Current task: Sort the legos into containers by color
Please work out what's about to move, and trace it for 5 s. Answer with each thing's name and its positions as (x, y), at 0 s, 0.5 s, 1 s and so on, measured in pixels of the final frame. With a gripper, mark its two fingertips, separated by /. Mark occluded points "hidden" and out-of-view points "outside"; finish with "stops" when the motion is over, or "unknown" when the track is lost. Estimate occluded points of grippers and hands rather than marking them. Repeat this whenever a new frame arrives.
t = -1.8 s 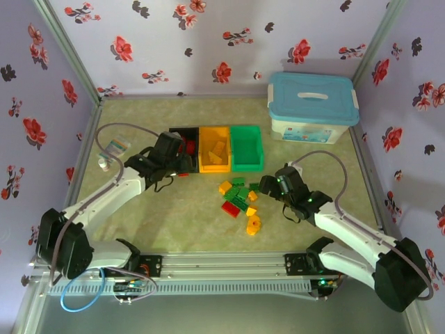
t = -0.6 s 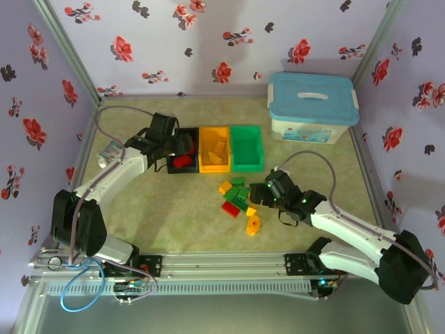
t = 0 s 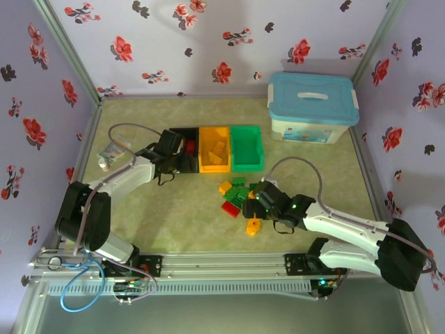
yellow rounded lego piece: (254, 225) (252, 224) (251, 223) hidden hidden (218, 150) stops
robot's left gripper: (177, 165)/(191, 163) (175, 161)/(189, 159) (169, 171)/(183, 169) (170, 183)/(184, 181) (174, 195)/(188, 195) (182, 197)/(196, 199) (206, 200)/(222, 206) (226, 201)/(241, 210) (223, 203)/(238, 213) (221, 204)/(235, 215) (222, 204)/(234, 213)
robot's right gripper: (248, 207)/(268, 207) (246, 215)/(266, 214) (247, 221)/(256, 220) (229, 187)/(239, 185) (216, 149)/(225, 147) (211, 145)/(235, 138) (226, 151)/(252, 145) (240, 157)/(266, 153) (245, 160)/(272, 158) (247, 161)/(273, 160) (248, 163)/(274, 162)

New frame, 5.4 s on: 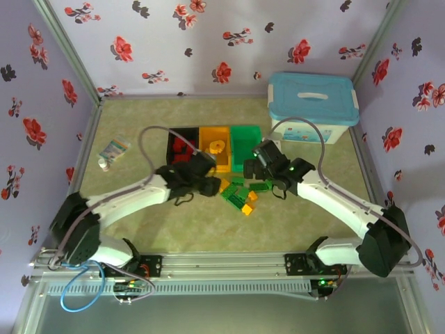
long dark green lego brick: (236, 201) (236, 201) (236, 201) (236, 201) (236, 201) (236, 201) (236, 201) (236, 205) (235, 210) stops
robot's left gripper: (201, 180)/(215, 184) (170, 161)/(185, 159) (172, 153)/(187, 151) (172, 149)/(189, 146) (169, 151)/(187, 149) (170, 165)/(187, 163) (168, 169)/(186, 166) (168, 170)/(186, 167) stops
robot's right gripper: (251, 166)/(277, 166) (252, 173)/(277, 174) (252, 176)/(278, 177) (252, 177)/(277, 178) (250, 185)/(275, 185) (244, 201)/(260, 199) (242, 204)/(255, 203) (242, 207)/(255, 205) (245, 209)/(258, 208) (244, 206)/(261, 204) (248, 204)/(262, 203)

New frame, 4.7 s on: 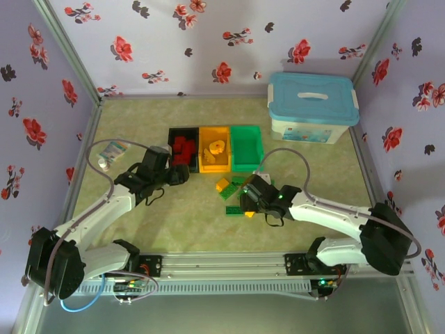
yellow square lego brick: (250, 212) (254, 214) (256, 214) (256, 214) hidden hidden (221, 156) (219, 161) stops
robot's left gripper: (167, 173)/(185, 171) (167, 174)/(185, 171) (167, 175)/(184, 172) (167, 176)/(184, 173) (165, 179)/(183, 176) (164, 182)/(181, 180) (165, 183)/(182, 181) (187, 188)/(205, 191) (199, 188)/(216, 192) (225, 196)/(240, 204) (228, 206)/(243, 215)
robot's right gripper: (246, 201)/(262, 200) (247, 206)/(261, 205) (250, 210)/(262, 209) (253, 209)/(260, 209) (241, 185)/(249, 185) (224, 153)/(231, 152) (215, 149)/(232, 146) (227, 158)/(245, 155) (240, 171)/(258, 170) (252, 177)/(270, 176) (260, 176)/(279, 177)

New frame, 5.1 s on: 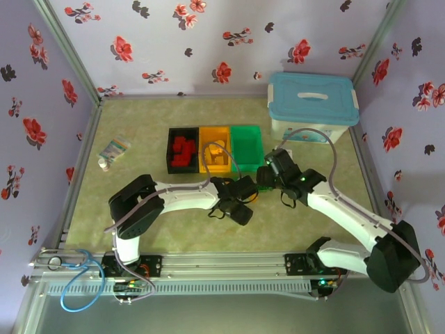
robot's left gripper: (229, 207)/(244, 217) (235, 209)/(242, 214) (233, 187)/(238, 189) (240, 144)/(245, 145) (238, 137)/(253, 140) (223, 147)/(238, 150) (205, 166)/(218, 168) (183, 175)/(196, 173) (179, 177)/(192, 176) stops
robot's right gripper: (263, 173)/(282, 175) (266, 174)/(284, 176) (269, 177)/(287, 179) (270, 180)/(288, 182) (272, 180)/(290, 183) (266, 184)/(286, 187) (246, 190)/(265, 188) (223, 194)/(246, 186) (219, 196)/(238, 185) (219, 199)/(236, 187) (222, 197)/(234, 189)

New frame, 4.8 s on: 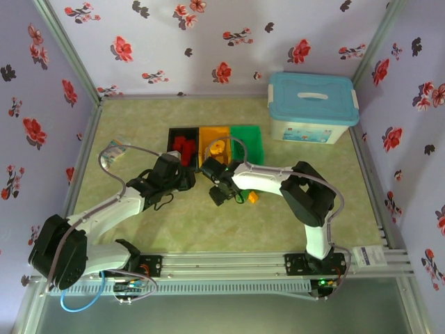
robot's left gripper: (178, 178)/(191, 176) (178, 178)/(191, 176) (177, 179)/(190, 177) (177, 179)/(189, 177) (177, 181)/(190, 179) (194, 185)/(208, 185) (210, 181)/(224, 184) (217, 183)/(229, 186) (218, 184)/(224, 186) (202, 155)/(209, 156) (205, 146)/(213, 146)
robot's right gripper: (220, 198)/(233, 189) (220, 184)/(233, 176) (234, 154)/(248, 150) (238, 152)/(255, 149) (239, 152)/(260, 149) (244, 160)/(265, 158) (247, 168)/(268, 166) (250, 172)/(271, 171) (251, 174)/(272, 174) (253, 178)/(274, 178) (252, 179)/(274, 179)

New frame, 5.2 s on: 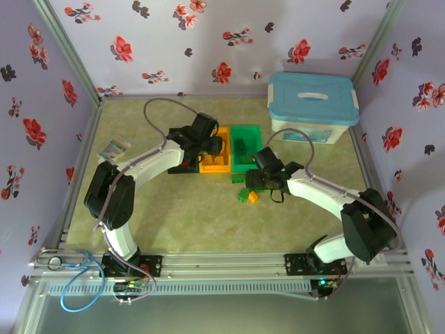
green square lego brick: (243, 195) (243, 195) (243, 195) hidden hidden hidden hidden (247, 154) stops
small yellow lego brick: (253, 197) (253, 197) (253, 197) (251, 199) (249, 202) (240, 209) stops
robot's left gripper: (208, 142)/(217, 143) (201, 145)/(212, 146) (192, 163)/(203, 164) (186, 171)/(197, 171) (186, 172)/(196, 172) (185, 174)/(196, 173) (185, 174)/(196, 173) (184, 175)/(194, 175) (184, 175)/(195, 175) (191, 178)/(202, 179) (219, 177)/(232, 180)
robot's right gripper: (252, 179)/(274, 179) (252, 179)/(273, 179) (238, 186)/(258, 184) (235, 197)/(252, 192) (231, 201)/(246, 196) (229, 196)/(237, 194) (231, 181)/(238, 179) (245, 156)/(253, 155) (240, 149)/(254, 148) (242, 156)/(263, 157) (252, 169)/(274, 171)

